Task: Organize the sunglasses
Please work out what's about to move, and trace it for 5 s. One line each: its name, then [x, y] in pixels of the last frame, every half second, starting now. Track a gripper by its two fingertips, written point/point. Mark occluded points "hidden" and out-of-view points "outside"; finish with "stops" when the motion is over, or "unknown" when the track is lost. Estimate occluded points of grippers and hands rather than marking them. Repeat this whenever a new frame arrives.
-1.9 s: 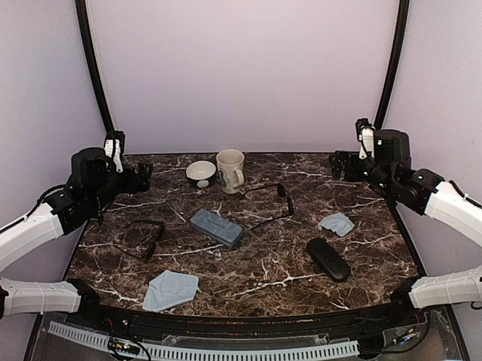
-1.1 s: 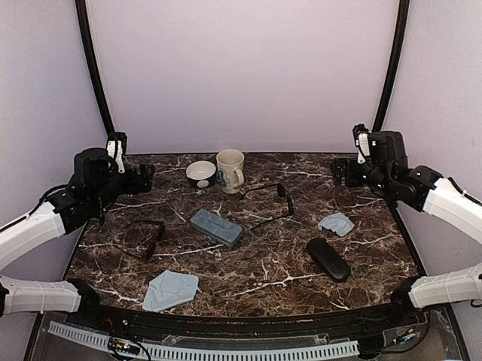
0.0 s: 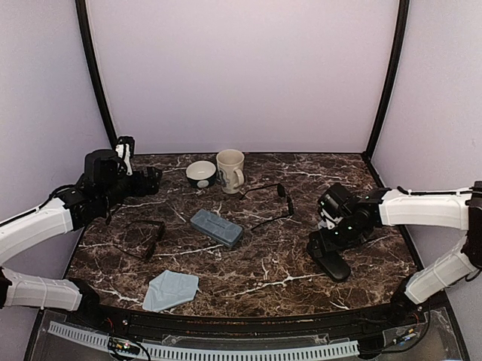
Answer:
black glasses case with beige lining: [328, 259] [319, 254] [301, 243] [256, 207] [242, 202] [241, 205] [240, 206] [240, 207] stops
robot's left gripper: [133, 173]/[162, 172] [135, 174]/[163, 172] [161, 176]/[186, 180] [213, 202]/[222, 218] [232, 195]/[232, 212] [235, 190]/[231, 207] [237, 193]/[233, 207] [238, 196]/[234, 207] [237, 197]/[234, 207] [237, 199]/[235, 209] [234, 202]/[232, 214]
robot's right gripper: [311, 251]/[340, 244] [316, 267]/[337, 258] [296, 252]/[312, 245] [251, 215]/[260, 206] [243, 212]/[245, 204] [243, 215]/[244, 206] [243, 216]/[244, 207] [242, 218]/[244, 208] [241, 218]/[244, 207] [241, 216]/[244, 208] [246, 213]/[246, 207]

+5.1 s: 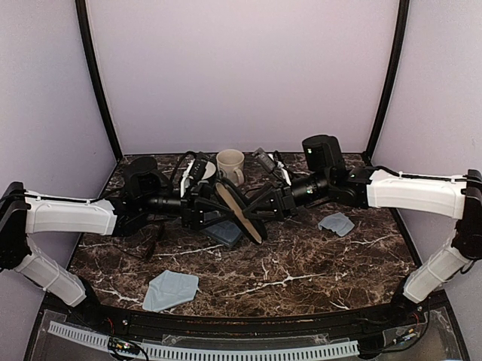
black glasses case with beige lining: [241, 211] [242, 208] [244, 206] [246, 206] [247, 207] [249, 208] [253, 210] [263, 218] [274, 235] [272, 249] [270, 256]
robot's left gripper: [234, 203]/[232, 215] [233, 202]/[232, 214] [233, 207]/[231, 218] [234, 203]/[234, 213] [235, 204]/[235, 215] [235, 207]/[235, 217] [239, 208]/[239, 216] [238, 205]/[241, 215] [206, 193]/[226, 200] [174, 191]/[198, 188] [173, 194]/[198, 192]
robot's right gripper: [246, 213]/[246, 206] [251, 208]/[254, 203] [261, 202]/[268, 200] [263, 203]/[271, 195] [258, 204]/[263, 199] [259, 203]/[261, 201] [263, 203]/[265, 201] [273, 207]/[275, 206] [287, 224]/[288, 223] [285, 238]/[285, 237] [276, 243]/[277, 239]

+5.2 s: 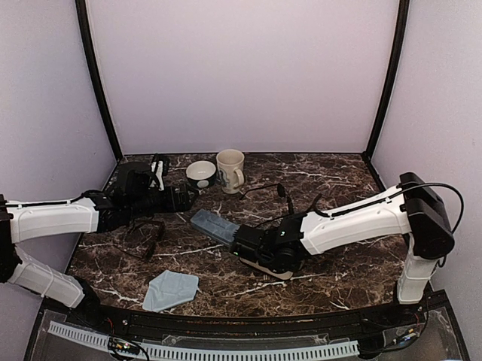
light blue cleaning cloth: hidden hidden hidden [337, 224] [336, 224] [335, 224] [332, 224] [318, 217] [281, 198] [266, 207] [265, 210]
robot's left gripper: [173, 195]/[197, 193] [171, 200]/[197, 198] [173, 202]/[197, 202] [176, 203]/[200, 202] [177, 203]/[200, 202] [177, 203]/[201, 202] [178, 203]/[201, 202] [188, 201]/[209, 204] [225, 192]/[243, 209] [242, 199]/[259, 221] [247, 207]/[255, 217]
robot's right gripper: [274, 245]/[276, 239] [269, 249]/[273, 237] [289, 216]/[300, 207] [334, 232]/[344, 230] [336, 232]/[345, 231] [337, 232]/[342, 232] [339, 232]/[339, 232] [319, 207]/[319, 207] [282, 191]/[283, 191] [271, 197]/[271, 197] [270, 197]/[270, 197]

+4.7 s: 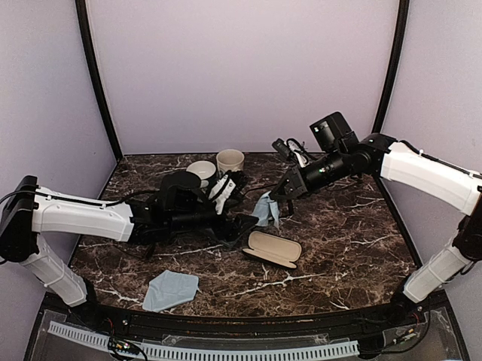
light blue cleaning cloth: [266, 209] [264, 210] [256, 226] [245, 256] [233, 287] [231, 286] [229, 285] stops
robot's left gripper: [242, 201]/[257, 221] [250, 209]/[254, 215] [243, 220]/[244, 221] [221, 267]/[221, 267] [214, 287]/[214, 287] [215, 276]/[215, 276] [214, 276]/[215, 276] [206, 276]/[207, 276] stops
robot's right gripper: [270, 197]/[271, 197] [270, 197]/[270, 197] [265, 215]/[265, 215] [249, 271]/[250, 270] [249, 278]/[249, 278] [253, 271]/[257, 270] [250, 271]/[257, 267] [242, 278]/[250, 273] [247, 282]/[255, 277] [245, 283]/[251, 279] [248, 283]/[249, 282]

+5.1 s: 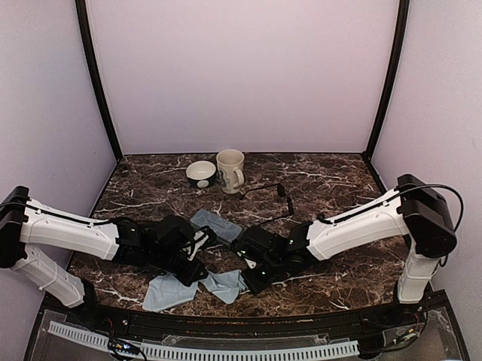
light blue cleaning cloth: [225, 285] [224, 284] [223, 283] [222, 282] [221, 282] [221, 282] [225, 284] [226, 284] [227, 284] [233, 283] [240, 281]
robot's left gripper: [206, 275]/[207, 275] [204, 270]/[205, 270] [199, 262]/[209, 269] [189, 250]/[205, 260] [184, 257]/[199, 267] [201, 277]/[209, 288] [215, 290]/[220, 300] [215, 298]/[218, 306] [218, 301]/[219, 304] [217, 301]/[218, 302] [228, 284]/[228, 284]
robot's right gripper: [248, 283]/[248, 283] [257, 273]/[257, 273] [247, 282]/[254, 278] [240, 288]/[248, 283] [244, 286]/[246, 285] [245, 285]/[246, 285] [252, 281]/[252, 281] [253, 281]/[253, 280] [253, 281]/[253, 280] [251, 277]/[252, 277] [256, 270]/[256, 269]

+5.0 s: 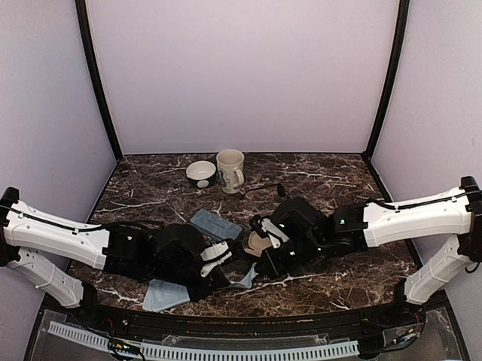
light blue cleaning cloth: [240, 281] [241, 284] [236, 293] [235, 276] [244, 269] [244, 271] [243, 284] [239, 291] [235, 290] [233, 285] [235, 282]
robot's left gripper: [228, 283]/[228, 284] [224, 281]/[225, 282] [226, 288]/[226, 289] [222, 267]/[223, 268] [225, 270]/[225, 271] [226, 273]/[226, 274] [220, 288]/[221, 289] [214, 293]/[214, 293] [211, 282]/[212, 283] [210, 270]/[210, 270] [216, 269]/[216, 270]
robot's right gripper: [256, 269]/[257, 269] [266, 269]/[266, 269] [258, 279]/[258, 279] [258, 264]/[258, 264] [259, 252]/[260, 252] [257, 259]/[257, 259] [257, 271]/[258, 271] [258, 277]/[258, 277] [253, 274]/[253, 274] [253, 268]/[254, 268] [255, 264]/[256, 264]

